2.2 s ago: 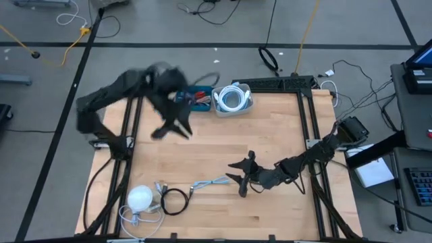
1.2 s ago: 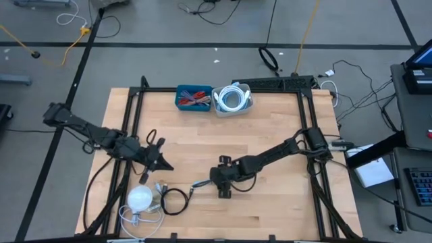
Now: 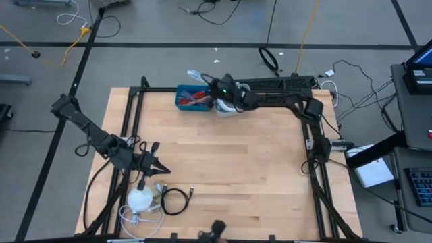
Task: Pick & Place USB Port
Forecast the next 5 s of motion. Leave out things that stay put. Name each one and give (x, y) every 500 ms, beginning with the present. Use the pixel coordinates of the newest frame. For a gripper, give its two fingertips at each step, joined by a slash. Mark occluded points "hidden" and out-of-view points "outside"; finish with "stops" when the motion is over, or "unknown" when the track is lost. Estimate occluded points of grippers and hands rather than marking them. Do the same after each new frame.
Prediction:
light blue bundled cable: (203, 79) (192, 100) (194, 101) stops
robot's left gripper: (171, 172)/(171, 173) (171, 172)/(170, 173) (169, 172)/(169, 173) (169, 171)/(169, 172) (169, 162)/(169, 163) (165, 158)/(165, 159) stops
robot's right gripper: (206, 87)/(207, 86) (198, 102)/(198, 102) (198, 102)/(199, 100) (186, 112)/(189, 103) (191, 186)/(192, 176) (188, 203)/(189, 193) (193, 195)/(191, 185) (195, 201)/(192, 192) (188, 203)/(184, 194) (189, 205)/(186, 196) (191, 201)/(189, 198)

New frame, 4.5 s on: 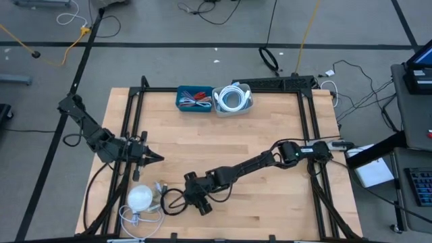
black coiled cable: (175, 201) (177, 194) (188, 182) (201, 167) (214, 151) (219, 140) (215, 144) (218, 160) stops
robot's left gripper: (164, 159)/(164, 160) (164, 159)/(164, 161) (164, 160)/(164, 161) (165, 146)/(165, 147) (174, 140)/(174, 142) (196, 131)/(195, 136) (203, 130)/(200, 134) (199, 138)/(197, 142) (198, 139)/(198, 146) (198, 151)/(200, 158) (205, 154)/(209, 164)
robot's right gripper: (189, 205)/(186, 196) (191, 201)/(189, 198) (202, 192)/(202, 191) (218, 168)/(218, 168) (224, 163)/(224, 163) (227, 149)/(227, 149) (220, 148)/(220, 148) (222, 150)/(222, 150) (224, 151)/(224, 151) (251, 154)/(251, 154) (276, 158)/(278, 157)

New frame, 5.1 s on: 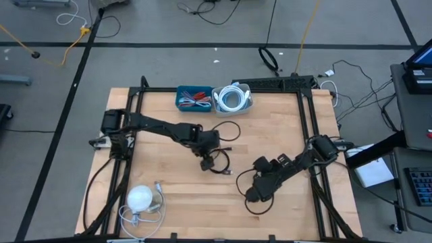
black coiled cable: (218, 161) (214, 162) (207, 152) (196, 128) (197, 128) (185, 120) (176, 115) (169, 111) (176, 111) (192, 115) (194, 118)
robot's left gripper: (207, 153)/(210, 163) (205, 150)/(208, 158) (207, 139)/(208, 140) (186, 117)/(186, 117) (190, 116)/(190, 116) (171, 112)/(172, 112) (166, 108)/(166, 109) (152, 99)/(152, 99) (182, 96)/(182, 96) (188, 101)/(188, 101) (192, 108)/(192, 108)
robot's right gripper: (273, 158)/(275, 157) (262, 160)/(263, 159) (258, 161)/(260, 160) (235, 155)/(236, 154) (211, 132)/(212, 131) (189, 146)/(190, 144) (195, 126)/(196, 124) (196, 117)/(197, 115) (196, 132)/(198, 130) (192, 125)/(201, 116) (192, 125)/(200, 117)

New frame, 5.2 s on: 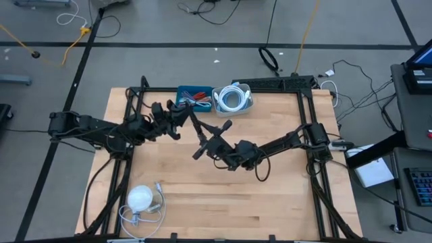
black coiled cable: (195, 122) (198, 127) (206, 167) (204, 164) (202, 160) (200, 157) (198, 154) (200, 147) (219, 118) (241, 107) (234, 102)
robot's left gripper: (192, 107)/(192, 108) (195, 124)/(195, 128) (181, 136)/(178, 144) (191, 142)/(187, 150) (192, 142)/(187, 150) (190, 146)/(185, 154) (191, 145)/(187, 152) (192, 138)/(192, 139) (200, 111)/(199, 112) (231, 102)/(232, 102) (227, 99)/(227, 100)
robot's right gripper: (194, 124)/(197, 121) (203, 132)/(204, 132) (214, 168)/(214, 167) (205, 163)/(205, 162) (204, 164)/(204, 163) (205, 161)/(205, 160) (202, 159)/(202, 158) (203, 161)/(205, 155) (220, 166)/(228, 155) (229, 179)/(236, 168) (235, 180)/(242, 170)

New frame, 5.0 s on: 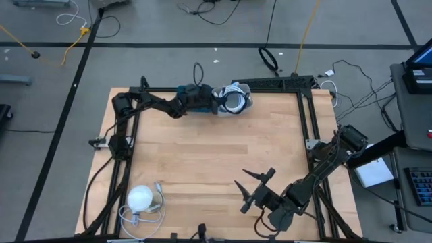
robot's left gripper: (227, 99)/(227, 100) (226, 97)/(226, 97) (226, 96)/(226, 96) (221, 94)/(222, 94) (221, 96)/(221, 96) (221, 97)/(224, 99) (215, 88)/(222, 93) (210, 104)/(213, 108) (226, 130)/(226, 130) (226, 126)/(226, 126) (213, 123)/(213, 123)
robot's right gripper: (235, 180)/(242, 170) (233, 182)/(240, 171) (231, 186)/(238, 175) (230, 189)/(236, 177) (229, 191)/(234, 179) (229, 191)/(234, 179) (229, 190)/(234, 178) (229, 189)/(234, 177) (230, 187)/(233, 179) (230, 185)/(233, 178) (231, 182)/(232, 179)

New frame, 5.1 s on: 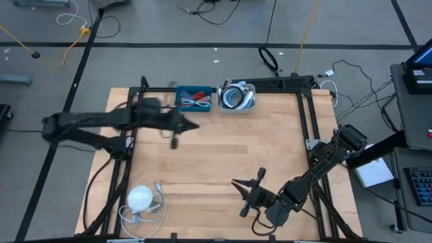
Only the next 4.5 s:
robot's left gripper: (202, 126)/(202, 126) (176, 136)/(176, 136) (177, 140)/(177, 140) (175, 138)/(175, 138) (174, 131)/(174, 131) (174, 130)/(174, 130) (174, 130)/(174, 130) (174, 130)/(174, 130) (175, 130)/(175, 130) (170, 127)/(170, 127)
robot's right gripper: (231, 182)/(232, 180) (225, 176)/(225, 176) (246, 150)/(246, 150) (258, 152)/(258, 152) (262, 145)/(262, 145) (264, 149)/(264, 149) (264, 150)/(264, 150) (266, 144)/(266, 144) stops

